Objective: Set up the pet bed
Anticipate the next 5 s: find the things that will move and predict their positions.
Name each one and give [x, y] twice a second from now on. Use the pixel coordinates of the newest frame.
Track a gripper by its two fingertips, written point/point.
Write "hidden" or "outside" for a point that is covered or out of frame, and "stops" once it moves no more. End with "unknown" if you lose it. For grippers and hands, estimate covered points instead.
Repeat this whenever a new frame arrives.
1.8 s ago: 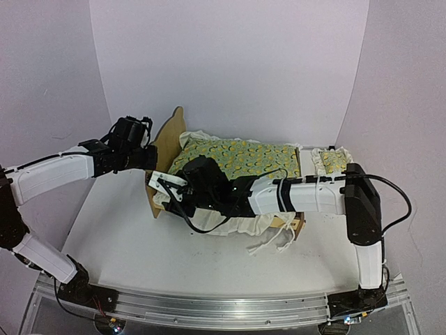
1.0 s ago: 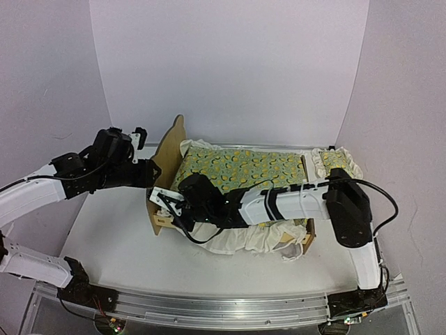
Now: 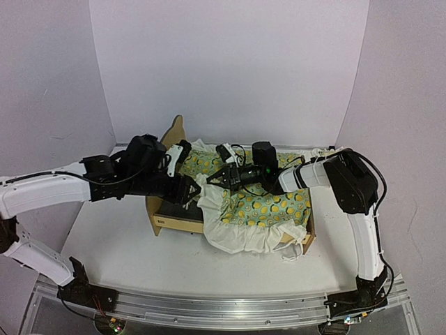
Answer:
robot's left gripper: [186, 186]/[200, 191] [195, 180]/[203, 182] [206, 173]/[206, 173] [204, 166]/[204, 166] [199, 166]/[199, 166] [182, 191]/[188, 192] [160, 208]/[169, 208] [170, 203]/[182, 204] [177, 201]/[183, 201] [183, 197]/[183, 197] [184, 208]/[185, 209]
robot's right gripper: [206, 183]/[206, 184] [207, 183]/[208, 184] [224, 164]/[238, 161] [199, 193]/[220, 175] [206, 172]/[206, 172] [198, 184]/[199, 184] [204, 179]/[205, 179] [204, 177]/[204, 177] [204, 178]/[204, 177] [206, 175]/[206, 175] [207, 173]/[207, 173]

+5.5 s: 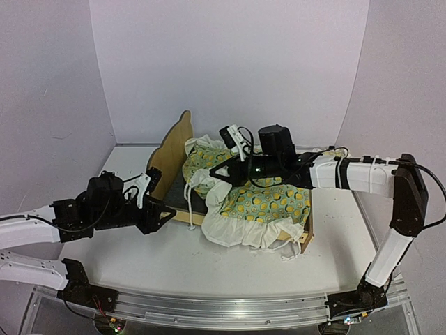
robot's left gripper: [166, 205]/[175, 213] [179, 203]/[182, 207] [192, 194]/[198, 203] [201, 186]/[202, 186] [190, 193]/[190, 193] [184, 191]/[185, 191] [181, 187]/[181, 187] [184, 193]/[185, 193] [186, 179]/[186, 179] [185, 186]/[185, 187] [188, 189]/[189, 189]

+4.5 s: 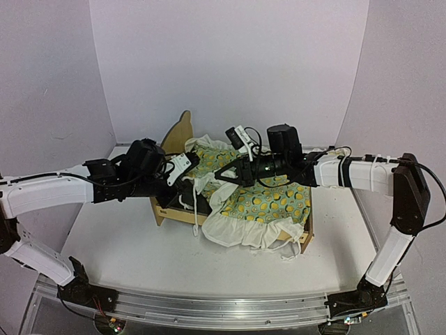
robot's left gripper: [185, 186]/[185, 187] [189, 189]/[189, 190] [190, 180]/[190, 181] [186, 204]/[186, 204] [174, 195]/[188, 209] [162, 236]/[169, 243] [176, 231]/[185, 236] [184, 226]/[194, 232] [186, 219]/[195, 223] [178, 222]/[178, 222] [174, 225]/[174, 225]
robot's right gripper: [215, 176]/[215, 176] [214, 177]/[214, 177] [214, 178]/[214, 178] [213, 180]/[213, 180] [213, 179]/[213, 179] [208, 183]/[208, 183] [203, 180]/[203, 180] [199, 182]/[199, 182] [193, 180]/[193, 180] stops

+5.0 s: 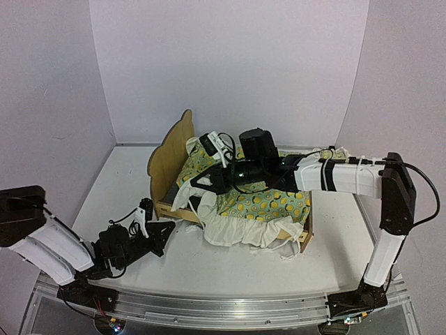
large lemon-print ruffled cushion: [245, 193] [242, 193] [242, 193] [242, 193] [242, 193] [242, 193] [242, 194] [240, 194] [236, 194] [234, 194] [232, 194]
robot's left gripper: [173, 224]/[174, 224] [148, 224]/[148, 224] [154, 223]/[168, 221] [163, 225]/[171, 213] [177, 234]/[180, 217] [184, 224]/[183, 212] [171, 199]/[171, 198] [156, 198]/[156, 198] [154, 203]/[154, 203] [146, 200]/[146, 199] [139, 202]/[139, 202]
robot's right gripper: [192, 184]/[192, 183] [175, 201]/[175, 201] [189, 222]/[191, 219] [194, 221]/[196, 218] [198, 219]/[199, 215] [197, 216]/[199, 214] [209, 212]/[210, 211] [254, 226]/[263, 212] [275, 230]/[281, 219] [285, 231]/[285, 231] [291, 241]/[291, 241]

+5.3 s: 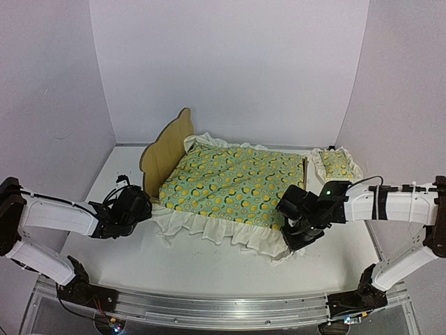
robot's left gripper: [137, 205]/[141, 203] [136, 204]/[153, 200] [144, 206]/[160, 202] [144, 217]/[159, 212] [154, 229]/[165, 227] [158, 235]/[171, 234] [158, 237]/[159, 237] [154, 232]/[155, 232] [154, 234]/[154, 234] [155, 234]/[155, 234] [157, 237]/[157, 237]
robot's right gripper: [291, 242]/[294, 241] [253, 197]/[276, 184] [185, 203]/[188, 201] [184, 198]/[189, 197] [184, 198]/[195, 195] [182, 219]/[193, 208] [186, 259]/[194, 249] [176, 244]/[187, 231] [180, 232]/[188, 224] [176, 228]/[176, 228] [165, 224]/[165, 224]

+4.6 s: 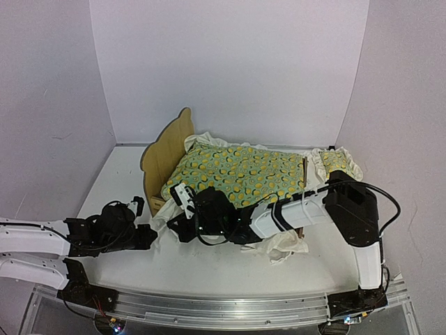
robot's left gripper: [155, 235]/[156, 235] [157, 239]/[157, 239] [160, 240]/[160, 240] [162, 246]/[162, 246] [164, 238]/[165, 238] [156, 231]/[157, 231] [156, 230]/[156, 230] [159, 236]/[159, 236] [157, 239]/[168, 238] [155, 231]/[166, 229] [153, 240]/[170, 240]
robot's right gripper: [169, 225]/[170, 225] [161, 218]/[161, 218] [158, 212]/[158, 212] [156, 203]/[156, 203] [161, 227]/[162, 226] [167, 235]/[178, 230] [172, 249]/[180, 242] [180, 243]/[180, 242] stops

